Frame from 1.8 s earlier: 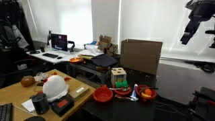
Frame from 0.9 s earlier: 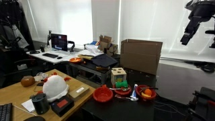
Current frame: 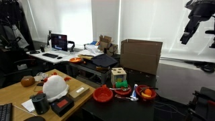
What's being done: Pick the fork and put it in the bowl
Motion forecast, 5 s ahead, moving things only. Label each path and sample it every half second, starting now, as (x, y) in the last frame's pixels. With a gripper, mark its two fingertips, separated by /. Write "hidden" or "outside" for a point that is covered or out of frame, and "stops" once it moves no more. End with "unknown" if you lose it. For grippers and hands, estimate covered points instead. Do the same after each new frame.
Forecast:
gripper: (182, 44)/(182, 41) (176, 47)/(176, 45) (164, 54)/(164, 53) (156, 63)/(156, 62) (153, 74)/(154, 75) (145, 75)/(146, 79) (143, 80)/(143, 86) (143, 87)/(143, 94) (141, 91)/(143, 99) (140, 95)/(144, 103) (142, 97)/(147, 105)

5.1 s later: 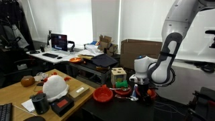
silver fork: (127, 98) (127, 98) (127, 98) (127, 98) (127, 98) (128, 98) (130, 100) (133, 101) stops
gripper: (142, 97)/(147, 105) (138, 95)/(143, 103) (137, 95)/(142, 103) (133, 96)/(138, 103) (131, 95)/(134, 102) (131, 96)/(132, 97) (134, 98)/(135, 99) (138, 98)/(140, 103) (139, 97)/(141, 103) (136, 98)/(139, 103) (136, 98)/(138, 103)

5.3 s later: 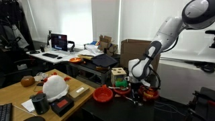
silver fork: (133, 101) (133, 101) (133, 101) (133, 101) (135, 103) (136, 104) (138, 106) (143, 105) (151, 94) (155, 83) (151, 78)
gripper: (136, 99)/(137, 104) (134, 101)/(134, 107) (135, 99)/(134, 106) (134, 98)/(133, 105) (133, 100)/(132, 103) (132, 102)/(132, 103) (137, 106)/(137, 107) (143, 106)/(144, 107) (151, 95)/(152, 95) (156, 83)/(157, 84) (150, 78)/(151, 78)

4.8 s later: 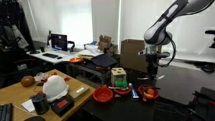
silver fork: (152, 78) (151, 78) (151, 81) (150, 84) (149, 87) (148, 89) (147, 90) stops
gripper: (152, 79)/(153, 80) (151, 78)/(152, 79) (154, 82)/(154, 83) (154, 87)/(154, 87) (151, 89)/(150, 89) (149, 91)/(149, 91) (148, 90)/(148, 92) (148, 85)/(147, 90) (148, 84)/(148, 89) (143, 83)/(145, 88) (142, 76)/(144, 82)

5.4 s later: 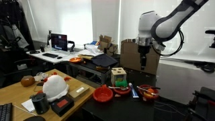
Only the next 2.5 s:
gripper: (141, 63)/(142, 70) (138, 52)/(137, 57) (138, 43)/(134, 48) (140, 40)/(135, 43) (144, 37)/(139, 39) (145, 33)/(140, 33)

